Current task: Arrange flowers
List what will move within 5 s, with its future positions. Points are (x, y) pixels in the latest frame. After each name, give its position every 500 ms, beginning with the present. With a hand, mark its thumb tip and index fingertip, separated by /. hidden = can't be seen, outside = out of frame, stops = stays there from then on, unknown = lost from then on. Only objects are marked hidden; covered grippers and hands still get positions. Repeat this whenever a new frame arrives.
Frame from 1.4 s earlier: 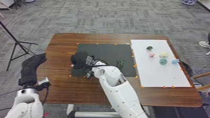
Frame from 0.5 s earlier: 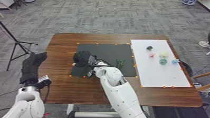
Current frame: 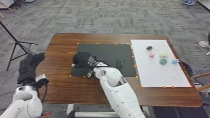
small white flower: (74, 65) (76, 65) (78, 64) (80, 62) (79, 68) (81, 61) (82, 67) stops
left hand: (45, 57)/(44, 53) (43, 56)/(43, 52) (42, 56)/(41, 51) (45, 57)/(44, 52) (51, 53)/(52, 48) (45, 55)/(44, 51) (45, 56)/(44, 52) (46, 55)/(45, 51) (48, 55)/(47, 50) (48, 55)/(46, 50) (46, 57)/(45, 52)
right hand: (75, 67)/(74, 63) (77, 67)/(76, 62) (79, 68)/(78, 62) (81, 67)/(80, 60) (80, 71)/(78, 65) (82, 67)/(81, 59) (82, 71)/(81, 65) (82, 71)/(81, 64) (81, 69)/(78, 60) (93, 63)/(90, 53) (113, 54)/(113, 45)

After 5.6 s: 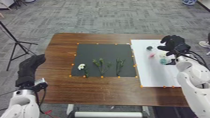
teal flower: (163, 61) (163, 61) (163, 61) hidden hidden (157, 53) hidden hidden hidden hidden hidden
right hand: (157, 48)/(161, 42) (162, 56)/(166, 51) (160, 58)/(164, 55) (160, 64)/(164, 60) (160, 64)/(163, 60) (152, 51)/(155, 49) (117, 40)/(118, 37) (94, 54)/(94, 49) (87, 59)/(86, 55) (83, 61)/(82, 57) (84, 61)/(82, 57)

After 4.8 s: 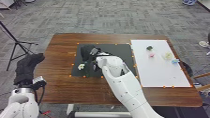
left hand: (44, 58)/(43, 53) (41, 59)/(40, 55) (41, 61)/(39, 57) (39, 63)/(37, 59) (39, 64)/(37, 59) (47, 65)/(45, 61) (49, 60)/(47, 56) (49, 60)/(48, 55) (49, 60)/(48, 56) (49, 60)/(48, 55) (50, 60)/(49, 54)
right hand: (84, 61)/(82, 57) (83, 62)/(82, 58) (84, 62)/(83, 57) (84, 59)/(83, 53) (102, 43)/(101, 33) (146, 42)/(149, 30) (167, 56)/(171, 47) (172, 64)/(174, 57) (173, 64)/(173, 59) (158, 58)/(158, 55) (126, 55)/(126, 52)

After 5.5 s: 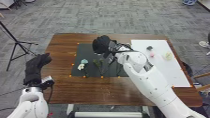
blue flower: (98, 52) hidden hidden hidden (98, 59) stops
right hand: (94, 52)/(94, 49) (95, 55)/(93, 51) (95, 58)/(93, 54) (95, 60)/(93, 56) (97, 58)/(94, 51) (113, 43)/(111, 32) (135, 50)/(136, 41) (149, 56)/(151, 49) (150, 58)/(150, 54) (140, 50)/(140, 46) (124, 43)/(124, 39)

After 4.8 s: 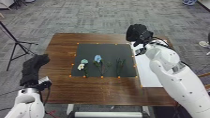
pink flower: hidden hidden hidden (107, 56) (105, 58) (106, 60) stops
right hand: (127, 40)/(127, 36) (120, 46)/(119, 43) (112, 53)/(111, 49) (107, 58)/(105, 54) (106, 57)/(104, 53) (106, 51)/(107, 45) (115, 42)/(119, 30) (155, 52)/(166, 43) (160, 56)/(171, 49) (158, 57)/(167, 51) (158, 53)/(161, 48)

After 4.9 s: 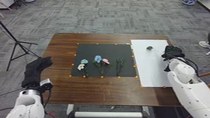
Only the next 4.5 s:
large cream flower: hidden (144, 35) (121, 48) (116, 53) (119, 55) (120, 55) (120, 54) (121, 54) (121, 54) (122, 55)
left hand: (52, 63)/(51, 57) (53, 62)/(52, 56) (54, 62)/(53, 56) (55, 62)/(54, 56) stops
right hand: (162, 56)/(165, 52) (142, 39)/(143, 33) (121, 51)/(119, 46) (117, 56)/(114, 51) (119, 58)/(117, 52) (120, 58)/(118, 52) (120, 58)/(118, 52) (121, 58)/(119, 52) (121, 58)/(119, 52) (124, 50)/(122, 42)

